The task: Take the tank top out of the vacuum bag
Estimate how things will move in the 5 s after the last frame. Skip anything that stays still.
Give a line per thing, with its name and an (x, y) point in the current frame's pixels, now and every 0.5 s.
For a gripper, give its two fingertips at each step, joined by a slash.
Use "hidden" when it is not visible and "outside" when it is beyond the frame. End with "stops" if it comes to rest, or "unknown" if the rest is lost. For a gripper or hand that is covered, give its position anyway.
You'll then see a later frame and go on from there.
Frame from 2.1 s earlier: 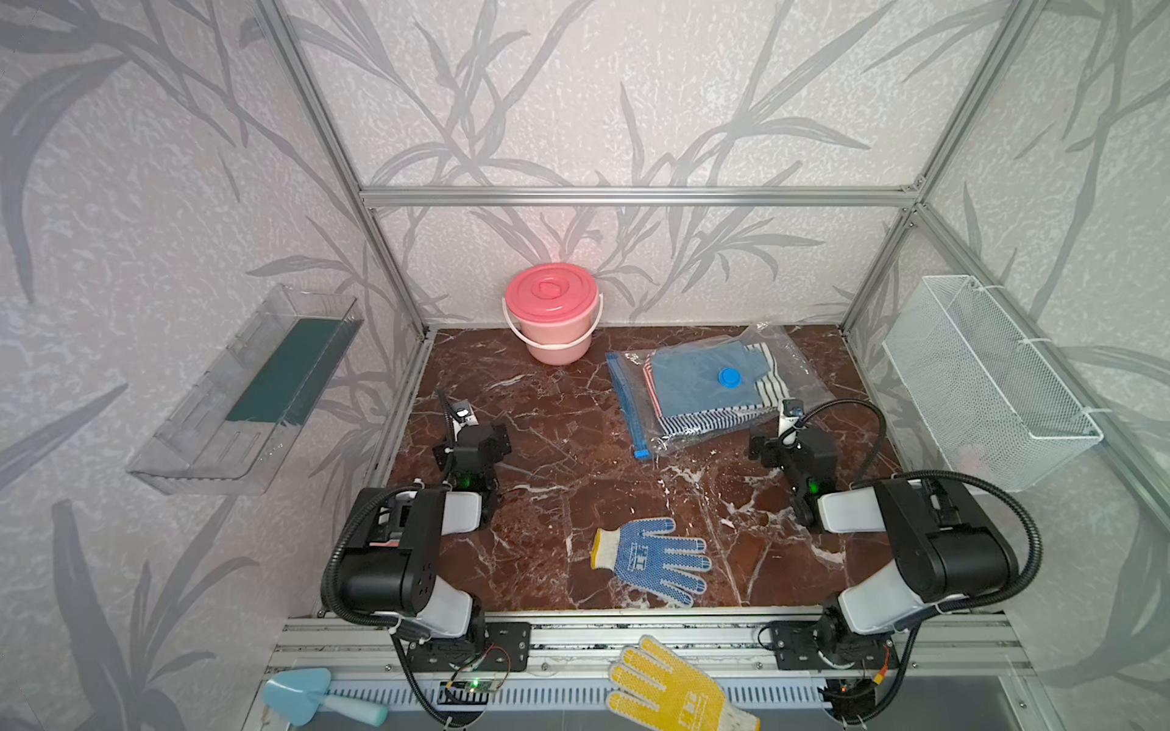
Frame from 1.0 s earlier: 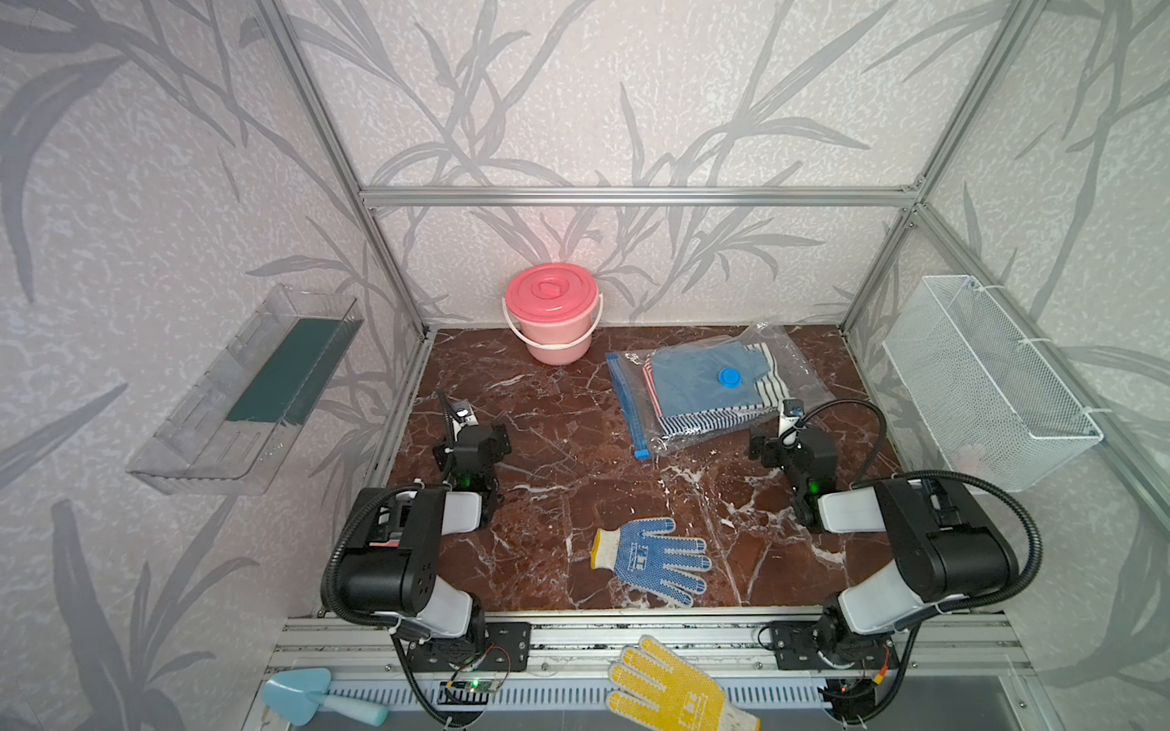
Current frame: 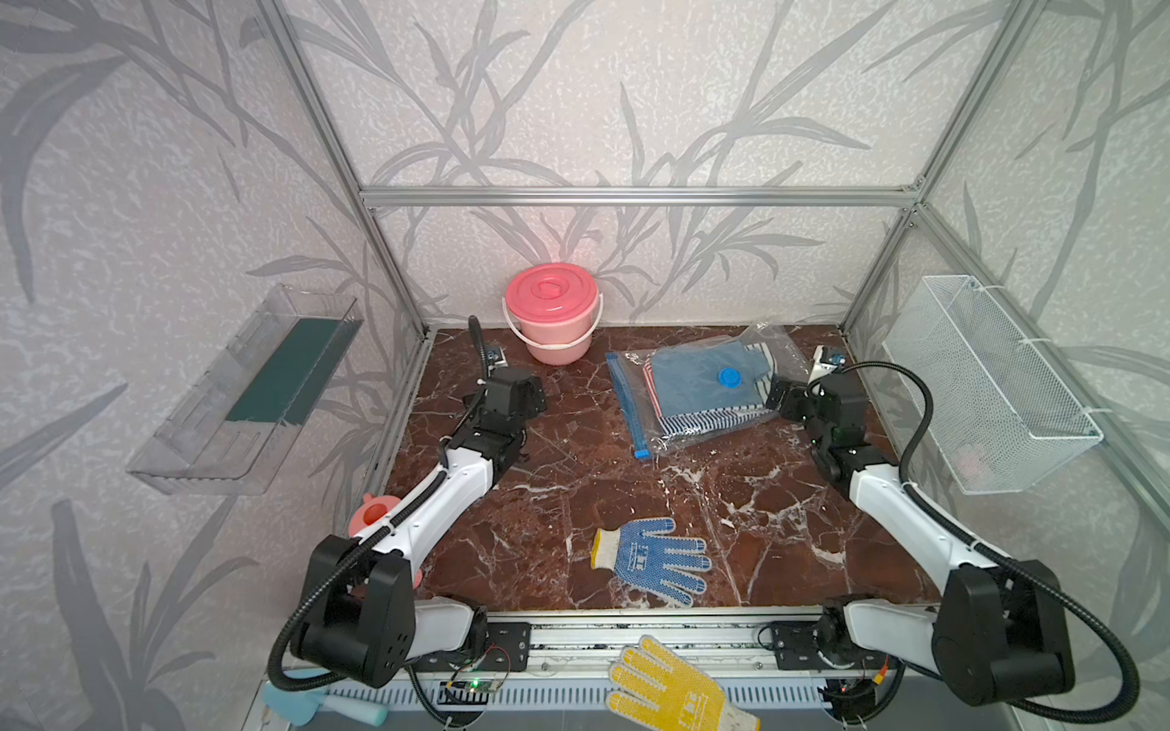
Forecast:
blue tank top: (706, 378) (706, 378) (706, 378) (706, 378) (706, 378) (698, 384) (686, 393) stops
striped folded clothes: (715, 391) (715, 391) (715, 391) (715, 391) (715, 391) (707, 396) (695, 404) stops
robot's left gripper: (484, 392)/(529, 381) (558, 403)/(598, 396) (606, 400)/(627, 396) (620, 398)/(636, 394) (631, 398)/(636, 397) (627, 410)/(627, 410) (614, 426)/(614, 426) (568, 419)/(602, 410) (527, 443)/(566, 425) (521, 448)/(560, 429) (526, 456)/(563, 436)
robot's right gripper: (775, 377)/(821, 386) (753, 407)/(794, 419) (742, 412)/(780, 426) (744, 416)/(781, 432) (762, 415)/(796, 438) (768, 422)/(800, 446) (743, 421)/(778, 436) (671, 432)/(698, 430) (612, 436)/(635, 429) (601, 441)/(622, 432) (614, 434)/(615, 434)

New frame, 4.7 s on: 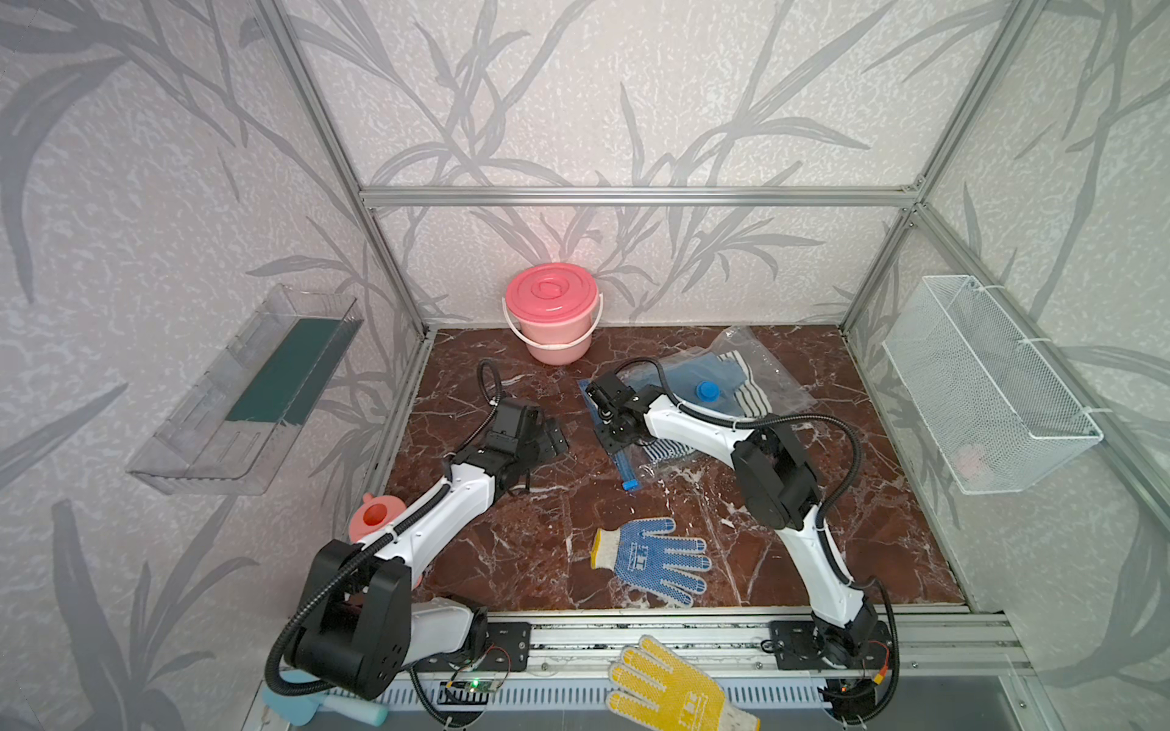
robot's left gripper: (522, 453)/(560, 433) (529, 457)/(562, 439) (556, 446)/(578, 433) (591, 429)/(605, 421) (605, 423)/(616, 416) (618, 425)/(628, 418) (624, 422)/(632, 416) (631, 409)/(638, 404) stops
robot's right gripper: (604, 439)/(618, 431) (617, 434)/(617, 434) (626, 423)/(626, 423) (630, 426)/(630, 426) (630, 421)/(630, 421) (629, 421)/(629, 421) (632, 416)/(632, 416) stops

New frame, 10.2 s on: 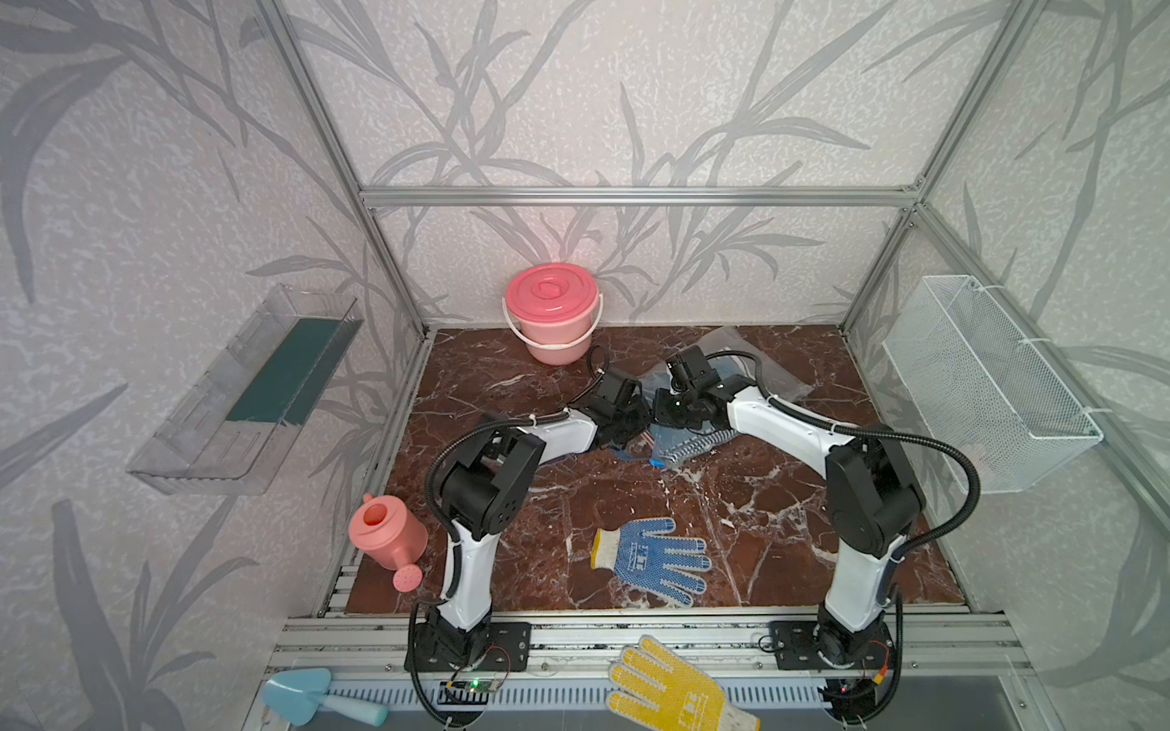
clear plastic vacuum bag: (713, 395) (712, 395) (707, 396) (703, 397) (699, 397) (694, 395) (691, 392) stops
blue tank top: (691, 402) (686, 404) (674, 409) (664, 412) (658, 414) (650, 416) (646, 418) (640, 421) (634, 423) (630, 425) (625, 430)
striped folded clothes: (704, 406) (702, 406) (696, 408) (690, 410) (686, 411) (681, 410) (677, 406) (672, 406) stops
robot's left gripper: (649, 417)/(649, 417) (646, 412)/(646, 412) (631, 419)/(631, 419) (629, 417)/(629, 417) (623, 417)/(623, 417) (620, 410)/(620, 410) (630, 414)/(630, 414) (620, 414)/(620, 414) (607, 415)/(607, 415) (595, 428)/(595, 428) (588, 446)/(588, 446)

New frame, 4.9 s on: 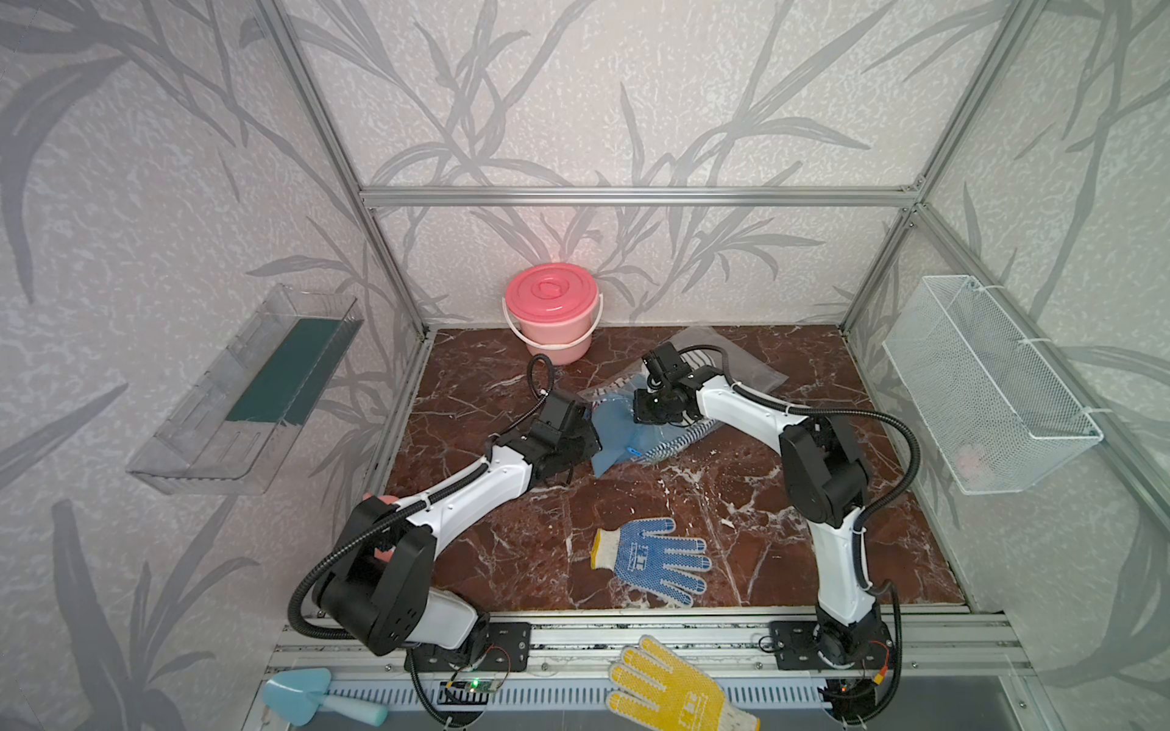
clear plastic vacuum bag: (686, 391) (686, 391) (686, 391) (687, 391) (692, 392) (696, 392) (702, 393) (714, 392) (726, 391) (736, 391) (737, 391)
blue tank top: (625, 429) (623, 433) (620, 433) (611, 431) (612, 430) (613, 429) (614, 428) (599, 433) (581, 439) (572, 442) (566, 439)
striped folded clothes: (664, 408) (662, 408) (662, 408) (664, 408) (669, 408) (674, 408) (680, 408) (692, 404) (704, 400) (714, 397) (715, 397)
robot's left gripper: (590, 441)/(590, 441) (589, 457)/(589, 457) (582, 458)/(582, 458) (562, 447)/(562, 447) (553, 444)/(553, 444) (553, 444)/(553, 444) (559, 439)/(559, 439) (555, 438)/(555, 438) (522, 437)/(522, 437) (517, 449)/(517, 449) (508, 435)/(516, 431)
robot's right gripper: (638, 412)/(638, 412) (638, 413)/(638, 413) (644, 415)/(644, 415) (647, 414)/(647, 414) (649, 413)/(649, 413) (656, 412)/(656, 412) (672, 413)/(673, 413) (678, 405)/(679, 405) (702, 398)/(703, 398) stops

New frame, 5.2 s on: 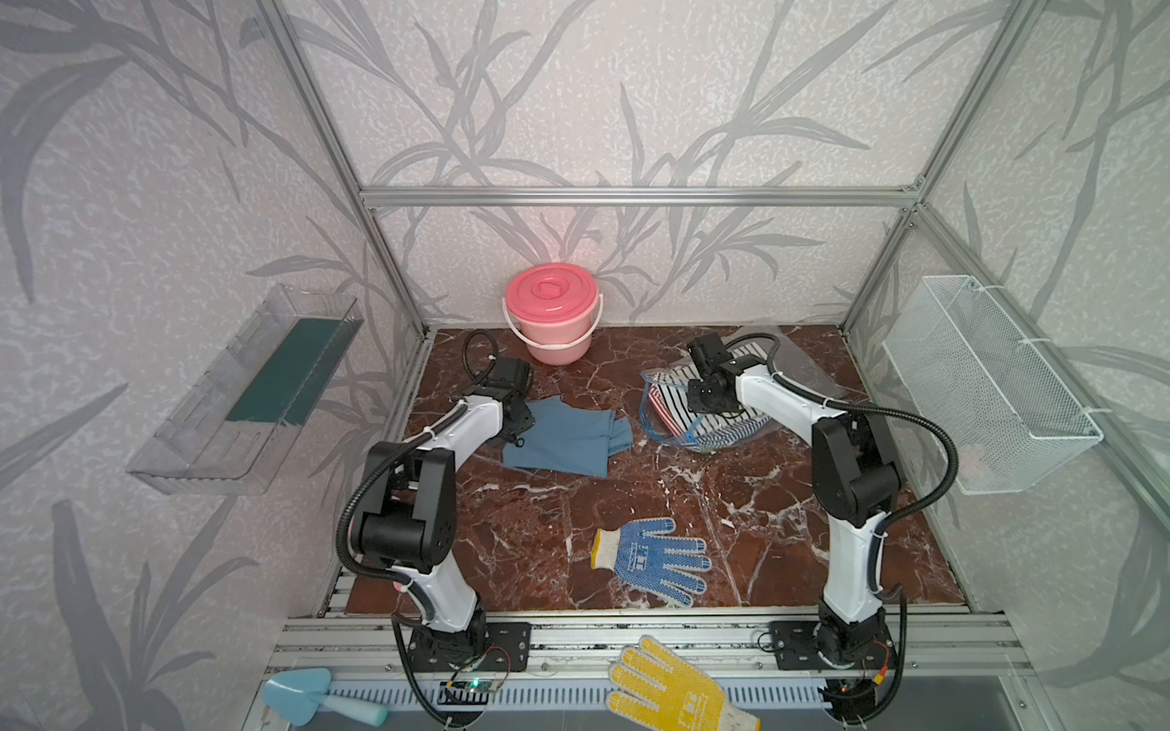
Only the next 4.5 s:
robot's left gripper: (499, 434)/(518, 423) (553, 430)/(576, 419) (611, 414)/(623, 407) (638, 420)/(645, 415) (651, 409)/(659, 404) (657, 407)/(665, 402) (659, 409)/(667, 404) stops
robot's right gripper: (703, 401)/(704, 401) (685, 412)/(685, 412) (675, 409)/(675, 409) stops

